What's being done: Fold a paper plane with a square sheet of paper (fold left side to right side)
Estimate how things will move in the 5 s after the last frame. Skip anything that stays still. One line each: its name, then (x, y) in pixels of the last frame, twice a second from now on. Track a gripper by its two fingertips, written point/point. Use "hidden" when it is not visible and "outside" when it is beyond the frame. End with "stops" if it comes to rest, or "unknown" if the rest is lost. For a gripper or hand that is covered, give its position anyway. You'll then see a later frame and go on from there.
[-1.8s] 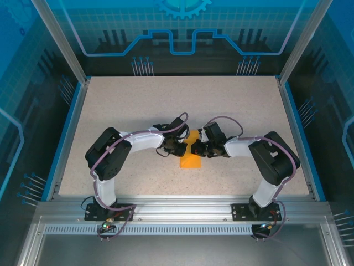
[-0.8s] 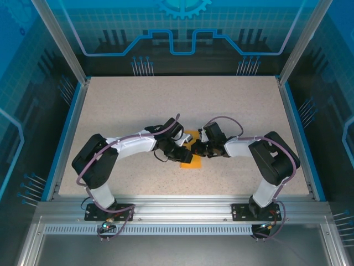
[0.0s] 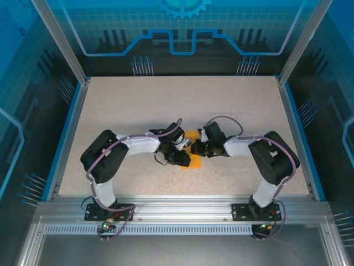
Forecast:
robot's left gripper: (184, 165)/(188, 166) (183, 166)/(187, 166) (181, 167)/(185, 168) (175, 171)/(179, 171) (181, 165)/(184, 166) (180, 167)/(182, 167) stops
robot's right gripper: (192, 151)/(192, 151) (192, 151)/(192, 151) (191, 152)/(191, 152) (191, 153)/(191, 153) (191, 153)/(191, 153) (192, 152)/(192, 152) (188, 158)/(188, 158) (186, 160)/(186, 160) (188, 161)/(188, 161) (189, 160)/(189, 160) (195, 155)/(195, 155)

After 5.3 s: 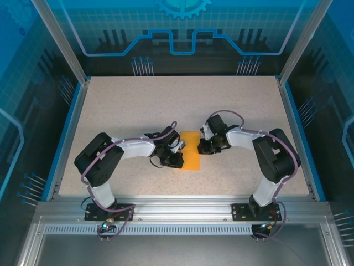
robot's left gripper: (180, 167)/(181, 167) (180, 167)/(181, 167) (180, 167)/(181, 167) (182, 164)/(183, 164) (187, 162)/(188, 162) (185, 164)/(186, 164) (180, 168)/(181, 168) (172, 162)/(180, 163) (180, 151)/(187, 152) (181, 151)/(188, 151) (182, 151)/(182, 151)
robot's right gripper: (200, 152)/(200, 152) (202, 148)/(202, 148) (195, 154)/(195, 154) (195, 154)/(195, 154) (195, 154)/(195, 154) (195, 154)/(195, 154) (195, 154)/(195, 154) (197, 149)/(201, 149) (200, 147)/(216, 148) (202, 147)/(216, 149) (199, 150)/(213, 152)

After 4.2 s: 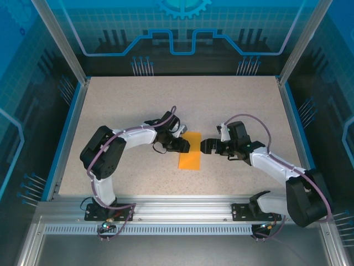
orange sheet of paper: (190, 151) (190, 151) (190, 151) (190, 151) (190, 151) (190, 151) (190, 151) (190, 150) (190, 144) (191, 123) (189, 121)
robot's left gripper: (181, 151)/(188, 151) (182, 151)/(186, 152) (180, 150)/(183, 150) (180, 149)/(187, 151) (182, 149)/(191, 150) (182, 151)/(188, 153) (181, 152)/(183, 152) (180, 150)/(184, 151) (169, 145)/(182, 146) (168, 131)/(179, 130) (175, 125)/(182, 126)
robot's right gripper: (201, 146)/(216, 148) (201, 148)/(216, 149) (199, 151)/(212, 152) (198, 151)/(212, 152) (198, 151)/(211, 152) (196, 150)/(210, 151) (193, 152)/(204, 154) (188, 150)/(195, 152) (190, 149)/(190, 149) (195, 126)/(195, 126) (193, 120)/(193, 120)

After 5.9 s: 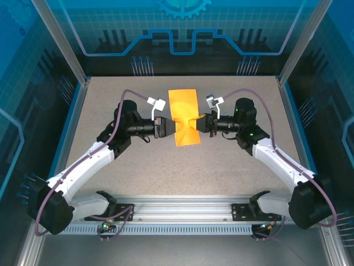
orange sheet of paper: (184, 117) (183, 122) (176, 136) (174, 146) (179, 148) (182, 148) stops
robot's left gripper: (181, 125)/(182, 126) (177, 130)/(178, 130) (170, 143)/(170, 143) (171, 152)/(172, 152) (183, 154)/(183, 154) (186, 149)/(196, 150) (166, 142)/(178, 139) (164, 150)/(175, 146) (167, 154)/(177, 150) (168, 155)/(177, 151) (171, 156)/(179, 152)
robot's right gripper: (190, 122)/(190, 122) (201, 124)/(207, 120) (235, 135)/(251, 138) (244, 139)/(260, 144) (240, 142)/(255, 146) (232, 145)/(246, 148) (208, 145)/(214, 146) (187, 132)/(191, 133) (188, 135)/(192, 135) stops

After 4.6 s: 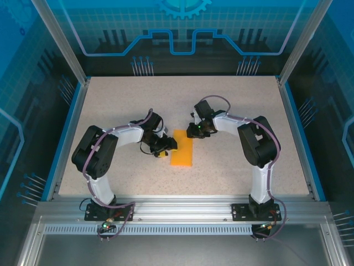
robot's left gripper: (168, 155)/(177, 151) (171, 156)/(179, 152) (174, 155)/(177, 153) (176, 156)/(176, 156) (176, 157)/(176, 157) (176, 157)/(176, 157) (176, 157)/(176, 157) (175, 157)/(178, 156) (174, 144)/(176, 143) (184, 144)/(185, 144) (184, 148)/(184, 148)
robot's right gripper: (189, 136)/(192, 136) (189, 136)/(192, 136) (189, 136)/(192, 136) (188, 135)/(196, 134) (184, 165)/(194, 154) (178, 176)/(187, 161) (176, 168)/(182, 159) (179, 163)/(179, 163) (179, 164)/(179, 164) (180, 164)/(180, 164) (186, 159)/(186, 159)

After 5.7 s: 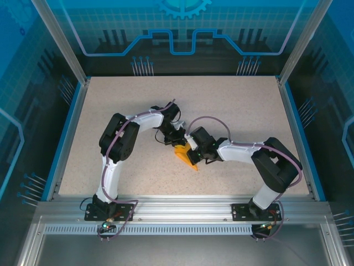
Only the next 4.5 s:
robot's left gripper: (184, 148)/(184, 148) (184, 148)/(184, 148) (184, 148)/(185, 148) (180, 139)/(184, 138) (175, 146)/(176, 145) (181, 153)/(182, 153) (181, 155)/(182, 155) stops

